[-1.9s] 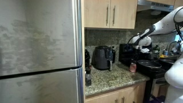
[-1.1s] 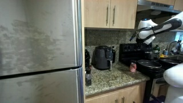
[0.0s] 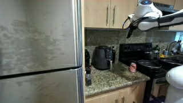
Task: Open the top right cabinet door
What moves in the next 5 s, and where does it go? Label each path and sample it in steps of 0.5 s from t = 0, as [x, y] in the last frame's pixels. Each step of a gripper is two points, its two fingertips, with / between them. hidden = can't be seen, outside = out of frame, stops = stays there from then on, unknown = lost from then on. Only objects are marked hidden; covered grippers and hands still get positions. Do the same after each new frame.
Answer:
gripper: [129, 32]/[128, 37] [130, 21]/[127, 27] [130, 18]/[127, 24] [128, 13]/[125, 19] [128, 5]/[125, 11] [126, 2]/[122, 8] [118, 1]/[115, 5] [118, 3]/[116, 4] [118, 7]/[115, 6] [121, 9]/[118, 6] [120, 10]/[117, 7]

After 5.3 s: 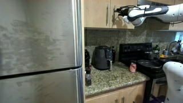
gripper: [119, 14]/[115, 11] [118, 17]/[114, 15] [118, 18]/[114, 16] [119, 18]/[113, 18] [118, 16]/[113, 17] [115, 15]/[113, 15] [115, 15]/[114, 15] [121, 14]/[120, 14] [140, 16]/[137, 16] [141, 6]/[134, 4] [136, 15]/[129, 13]

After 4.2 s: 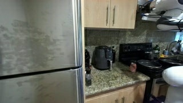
gripper: [142, 10]/[137, 10] [140, 7]/[133, 5] [131, 16]/[124, 15] [126, 14]/[119, 14] [120, 16]/[114, 16] [120, 16]/[114, 16] [119, 14]/[113, 14] [119, 14]/[112, 14] [117, 14]/[113, 14] [115, 16]/[113, 16] [115, 16]/[114, 16]

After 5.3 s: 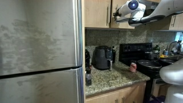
light wood cabinet door: [124, 14] [127, 13] [133, 13] [139, 13] [140, 13] [141, 13] [141, 13] [141, 13] [142, 13] stops
gripper: [117, 15]/[115, 16] [123, 14]/[122, 14] [135, 14]/[134, 14] [151, 19]/[149, 19] [159, 33]/[157, 33] [141, 33]/[139, 33] [130, 25]/[129, 25] [133, 21]/[131, 21] [144, 25]/[142, 25] [167, 26]/[164, 26] [151, 37]/[144, 36]

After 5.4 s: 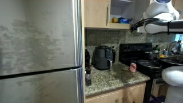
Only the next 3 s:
light wood cabinet door: [143, 13] [143, 13] [145, 13] [148, 13] stops
gripper: [141, 32]/[132, 32] [141, 17]/[132, 19] [150, 13]/[140, 15] [160, 12]/[148, 15] [174, 14]/[161, 17] [180, 20]/[166, 21] outside/[181, 25]

